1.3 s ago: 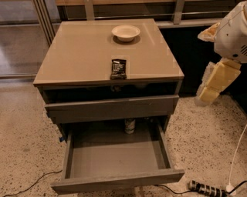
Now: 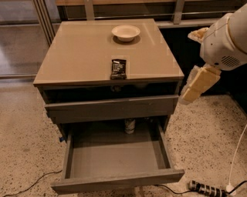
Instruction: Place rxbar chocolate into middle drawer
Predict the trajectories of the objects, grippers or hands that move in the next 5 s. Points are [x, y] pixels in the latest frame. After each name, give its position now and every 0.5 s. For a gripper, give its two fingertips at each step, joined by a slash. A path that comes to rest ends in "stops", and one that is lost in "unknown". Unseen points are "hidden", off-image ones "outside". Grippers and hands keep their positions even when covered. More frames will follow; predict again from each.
robot gripper with yellow fingers: [189, 36]/[184, 101] [185, 35]/[179, 100] [172, 34]/[167, 97] [159, 35]/[156, 96] [151, 38]/[146, 97] [136, 40]/[135, 96] [135, 42]/[135, 97] [128, 44]/[132, 96] [124, 45]/[130, 95] [122, 46]/[128, 95] [123, 48]/[127, 96]

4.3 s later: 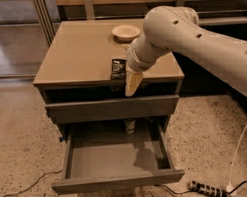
robot gripper with yellow fingers: [122, 45]/[129, 94] [123, 47]/[127, 95] [121, 50]/[124, 94] [118, 54]/[121, 91] [116, 59]/[119, 88] [115, 63]/[117, 85] [115, 66]/[116, 82] [115, 69]/[116, 82] [115, 71]/[116, 81] [115, 71]/[117, 81] [116, 72]/[117, 79]

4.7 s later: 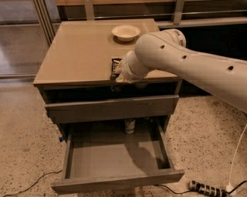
black rxbar chocolate bar: [118, 69] [118, 68] [118, 68] [116, 65] [115, 61] [114, 58] [114, 55] [117, 51] [117, 47] [117, 43] [117, 38]
robot gripper with yellow fingers: [115, 72]/[117, 81] [116, 73]/[117, 78] [116, 73]/[117, 77] [114, 67]/[115, 71] [112, 60]/[114, 65] [112, 54]/[113, 58] [111, 48]/[112, 52] [113, 40]/[114, 43] [113, 34]/[114, 37] [112, 29]/[114, 33] [112, 24]/[114, 28]

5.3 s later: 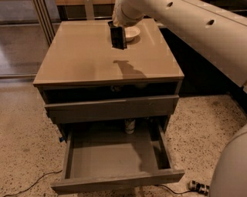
black rxbar chocolate bar: [118, 35] [119, 35] [121, 35] [121, 34] [120, 36] [121, 35] [126, 41] [126, 53] [127, 65] [123, 79] [121, 81]
robot gripper with yellow fingers: [113, 20]/[115, 24] [115, 18]/[116, 23] [117, 17]/[118, 21] [117, 16]/[118, 20] [115, 15]/[117, 20] [117, 15]/[118, 20] [121, 19]/[123, 25] [122, 32]/[124, 38] [123, 45]/[125, 51] [119, 63]/[121, 68] [118, 67]/[120, 72]

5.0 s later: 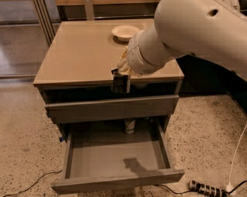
black rxbar chocolate bar: [121, 81] [119, 89] [120, 95] [117, 100] [117, 107] [116, 115] [116, 122] [115, 126] [114, 132] [114, 138] [114, 144]
robot gripper with yellow fingers: [118, 67]/[120, 72] [116, 75]/[117, 80] [118, 82]/[118, 87] [117, 88]/[118, 93] [117, 97]/[117, 101] [115, 104]/[116, 108] [113, 111]/[114, 115] [113, 115]/[114, 119] [114, 123]/[115, 126] [114, 130]/[115, 133] [114, 135]/[115, 139]

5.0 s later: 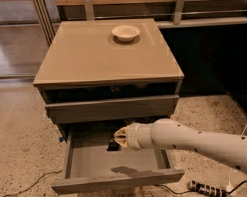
black rxbar chocolate bar: [114, 144] [112, 146] [109, 149] [109, 148] [108, 148] [108, 147] [107, 146] [103, 145] [102, 146] stops
robot gripper with yellow fingers: [114, 135]/[115, 139] [112, 138]/[113, 142] [109, 141]/[110, 144] [109, 141]/[110, 144] [109, 140]/[110, 144] [108, 140]/[109, 143] [108, 139]/[108, 142] [104, 137]/[105, 141] [102, 138]/[103, 141] [103, 139]/[104, 142] [106, 141]/[107, 145]

